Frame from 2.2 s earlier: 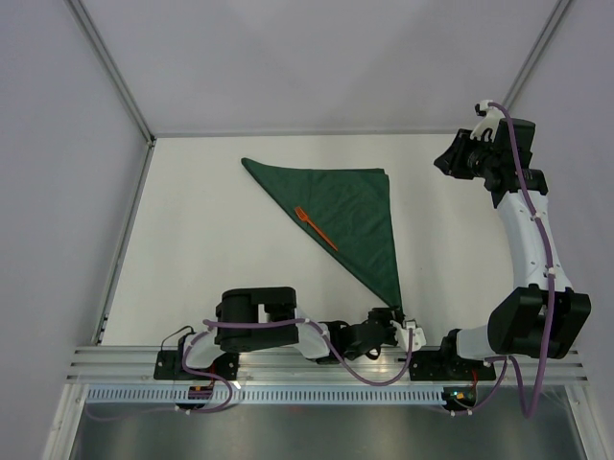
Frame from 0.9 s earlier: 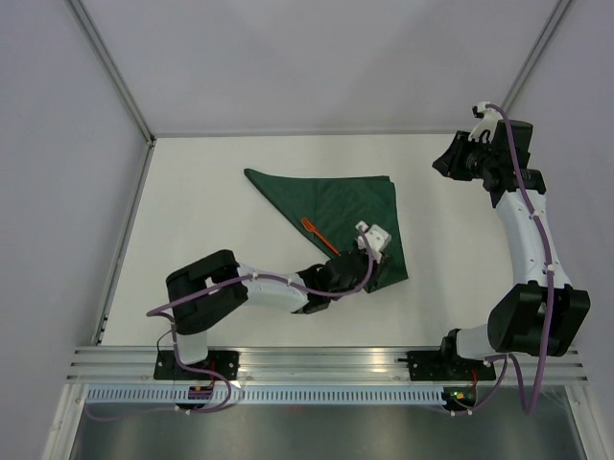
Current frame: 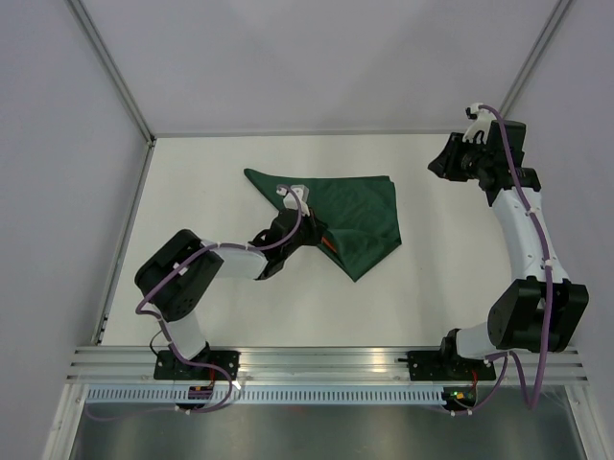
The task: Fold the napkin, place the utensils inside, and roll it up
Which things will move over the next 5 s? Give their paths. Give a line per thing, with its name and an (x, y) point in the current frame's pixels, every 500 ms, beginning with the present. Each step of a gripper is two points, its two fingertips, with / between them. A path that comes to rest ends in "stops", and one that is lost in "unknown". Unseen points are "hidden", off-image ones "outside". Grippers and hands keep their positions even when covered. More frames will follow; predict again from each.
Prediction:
robot's left gripper: (326, 225)/(326, 225) (313, 216)/(313, 216) (308, 214)/(308, 214) (296, 216)/(311, 213) (254, 182)/(268, 175) (245, 189)/(256, 179) (250, 183)/(257, 177) (253, 182)/(253, 182) (256, 178)/(256, 178) (320, 208)/(320, 208) (346, 226)/(346, 226)
robot's right gripper: (430, 165)/(436, 165) (426, 166)/(432, 166) (424, 167)/(430, 167) (423, 168)/(429, 168) (423, 168)/(429, 168) (420, 170)/(426, 170) (420, 170)/(425, 170) (419, 172)/(424, 172) (414, 173)/(419, 173) (410, 175)/(415, 175) (406, 176)/(411, 175)

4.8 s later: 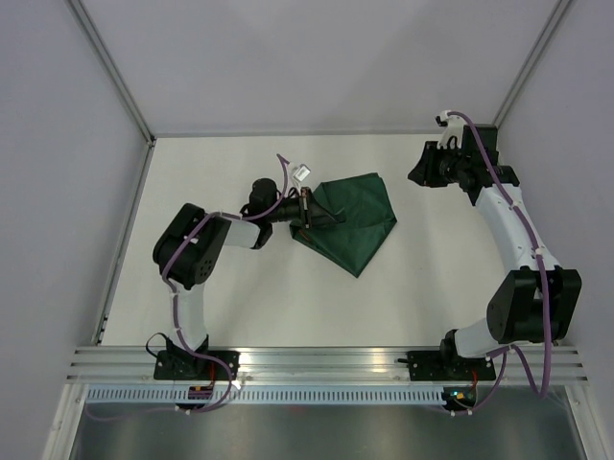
robot's left gripper: (338, 219)/(338, 219) (354, 235)/(354, 235) (360, 252)/(361, 253) (355, 241)/(359, 246) (303, 191)/(310, 191) (297, 216)/(302, 216) (299, 228)/(302, 228) (295, 249)/(297, 249) (285, 245)/(291, 244) (272, 197)/(282, 195) (252, 171)/(265, 169)
robot's right gripper: (409, 175)/(414, 175) (405, 177)/(410, 176) (404, 177)/(409, 177) (401, 184)/(406, 183) (395, 222)/(398, 222) (389, 240)/(391, 240) (383, 226)/(386, 226) (378, 213)/(380, 212) (387, 203)/(399, 198) (366, 228)/(376, 212) (344, 259)/(348, 238)

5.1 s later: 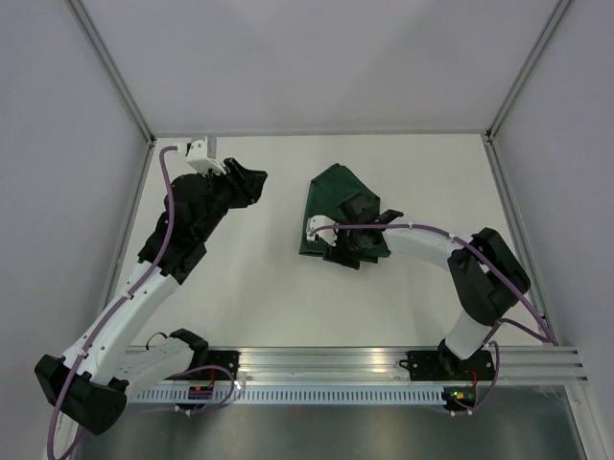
dark green napkin: (342, 218) (342, 218) (342, 218) (342, 216) (342, 216) (349, 229) (354, 237) (356, 241) (357, 241) (358, 241) (352, 241)
robot's left gripper: (252, 174)/(265, 172) (255, 180)/(268, 180) (264, 199)/(276, 199) (273, 213)/(284, 214) (290, 241)/(301, 247) (313, 250)/(326, 267) (338, 262)/(347, 286) (348, 265)/(353, 289) (345, 259)/(349, 279) (351, 275)/(351, 275) (351, 275)/(351, 275)
robot's right gripper: (342, 263)/(345, 241) (339, 260)/(341, 241) (338, 254)/(339, 243) (340, 249)/(340, 247) (343, 251)/(343, 250) (350, 265)/(350, 265) (355, 275)/(355, 274) stops

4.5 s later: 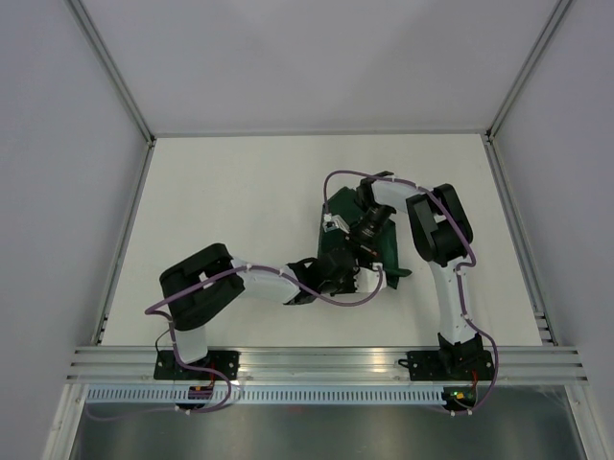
dark green napkin: (358, 241) (351, 241) (345, 240) (342, 241) (342, 247) (342, 250) (342, 250) (339, 250) (337, 249) (346, 258) (353, 263)
robot's left gripper: (351, 275)/(351, 275) (351, 275)/(351, 275) (347, 273)/(347, 273) (346, 275)/(346, 275) (344, 283)/(344, 283) (343, 285)/(343, 285) (343, 285)/(343, 285) (340, 284)/(341, 284) (325, 255)/(331, 259) (294, 239)/(302, 243) (325, 271)/(333, 284)
robot's right gripper: (357, 277)/(357, 277) (358, 278)/(358, 272) (368, 255)/(370, 243) (378, 260)/(382, 244) (365, 282)/(366, 261) (355, 298)/(351, 279) (347, 286)/(345, 277) (344, 284)/(343, 282) (343, 281)/(343, 281) (350, 293)/(349, 292) (356, 299)/(356, 299)

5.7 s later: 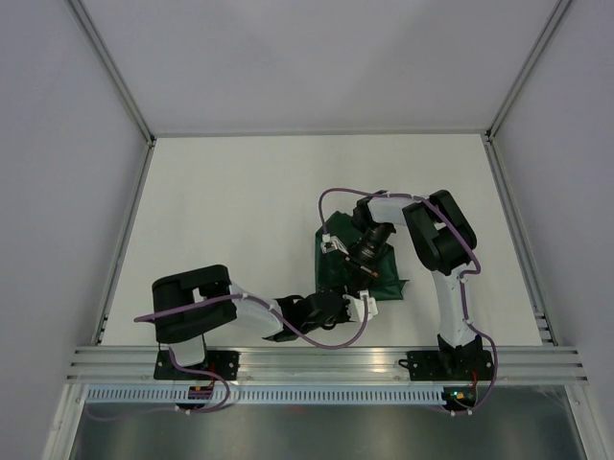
robot's left gripper: (350, 287)/(354, 303) (358, 296)/(358, 299) (359, 294)/(360, 297) (356, 291)/(357, 293) (356, 290)/(356, 291) (354, 289)/(355, 290) (353, 291)/(353, 292) (348, 291)/(350, 293) (329, 275)/(334, 279) (321, 270)/(327, 277) (345, 289)/(351, 304)
robot's right gripper: (357, 299)/(357, 298) (359, 299)/(359, 298) (360, 294)/(360, 290) (371, 253)/(372, 245) (384, 273)/(386, 256) (367, 294)/(366, 272) (361, 297)/(360, 285) (357, 292)/(356, 291) (356, 289)/(355, 288) (358, 290)/(358, 289) (361, 294)/(361, 294)

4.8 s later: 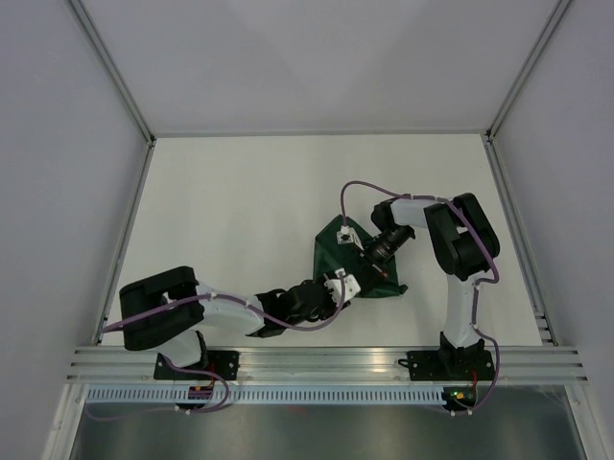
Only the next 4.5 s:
robot's left gripper: (337, 284)/(345, 298) (350, 284)/(356, 300) (354, 283)/(358, 298) (358, 286)/(360, 296) (362, 292)/(362, 293) (363, 293)/(363, 294) (360, 294)/(360, 295) (358, 297)/(358, 298) (356, 297)/(356, 298) (345, 287)/(349, 293)
robot's right gripper: (360, 294)/(360, 293) (363, 294)/(362, 294) (363, 295)/(363, 294) (364, 295)/(364, 295) (367, 294)/(367, 294) (369, 269)/(370, 260) (382, 284)/(383, 268) (365, 305)/(364, 286) (357, 298)/(357, 297) (354, 295)/(353, 295)

